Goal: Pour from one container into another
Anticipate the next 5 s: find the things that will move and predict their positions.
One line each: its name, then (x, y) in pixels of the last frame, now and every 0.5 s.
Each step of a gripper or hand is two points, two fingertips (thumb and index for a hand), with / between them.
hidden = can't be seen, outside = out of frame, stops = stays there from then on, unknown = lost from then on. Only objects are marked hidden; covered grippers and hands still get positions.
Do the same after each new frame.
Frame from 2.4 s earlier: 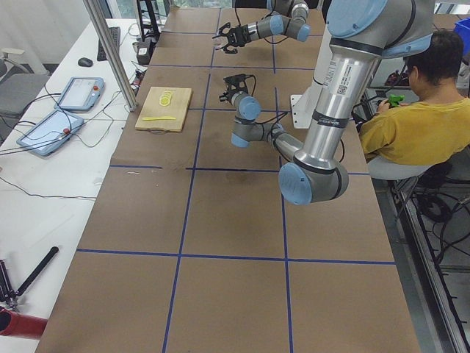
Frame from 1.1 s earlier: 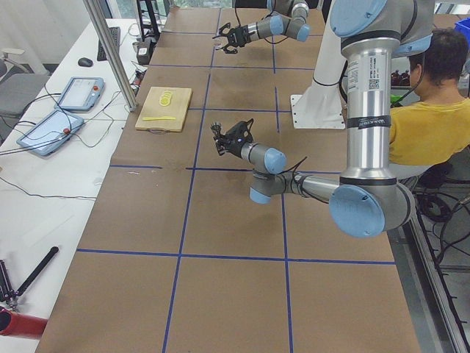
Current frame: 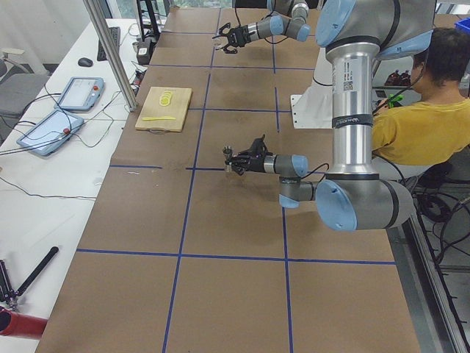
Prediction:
steel jigger: (228, 159) (230, 164) (233, 170) (234, 169) (235, 168) stops
robot's left gripper: (226, 163)/(227, 159) (229, 170)/(230, 166) (231, 173)/(233, 170) (232, 173)/(234, 169) (233, 171)/(234, 168) (234, 171)/(235, 167) (234, 171)/(235, 167) (233, 173)/(237, 165) (233, 170)/(238, 154) (231, 162)/(237, 145) (229, 150)/(238, 134)

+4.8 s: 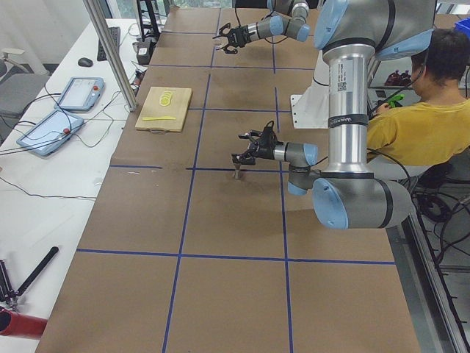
robot's left gripper: (232, 155)/(238, 138) (221, 148)/(232, 134) (198, 154)/(213, 143) (178, 163)/(194, 152) (149, 174)/(167, 163) (155, 204)/(168, 186) (179, 233)/(188, 210) (207, 256)/(210, 229) (212, 262)/(218, 235) stops
robot's right gripper: (215, 51)/(212, 41) (215, 51)/(212, 41) (215, 51)/(212, 41) (215, 51)/(212, 41) (215, 51)/(212, 41) (215, 51)/(212, 41) (215, 51)/(212, 41) (215, 50)/(212, 40) (214, 49)/(211, 39) (218, 49)/(216, 40) (224, 48)/(222, 41)

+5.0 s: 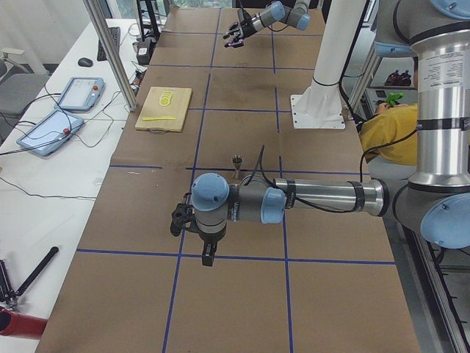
clear glass cup: (227, 40) (229, 46) (232, 51) (234, 55) (238, 57) (241, 59) (242, 59) stops
robot's right gripper: (224, 48)/(223, 41) (226, 51)/(225, 46) (228, 57)/(228, 52) (232, 62)/(232, 57) (235, 65)/(235, 60) (238, 64)/(238, 59) (239, 65)/(239, 60) stops

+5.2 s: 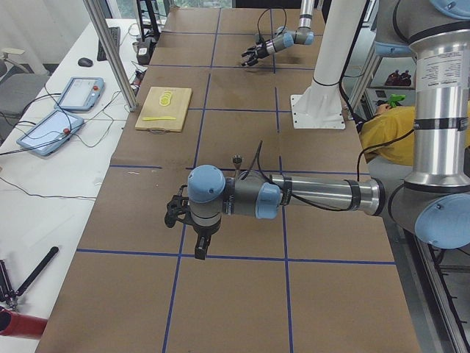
person's left hand: (389, 107)/(386, 104) (402, 90)/(401, 86) (411, 79)/(411, 73) (411, 78)/(410, 73) (411, 78)/(410, 73) (412, 78)/(410, 73) (412, 78)/(411, 73) (412, 79)/(411, 74) (409, 83)/(409, 78) (398, 97)/(396, 93) (391, 104)/(389, 101)
robot's right gripper: (242, 67)/(242, 59) (241, 61)/(241, 52) (233, 53)/(233, 44) (227, 44)/(226, 36) (230, 22)/(227, 13) (239, 8)/(238, 2) (247, 8)/(248, 2) stops

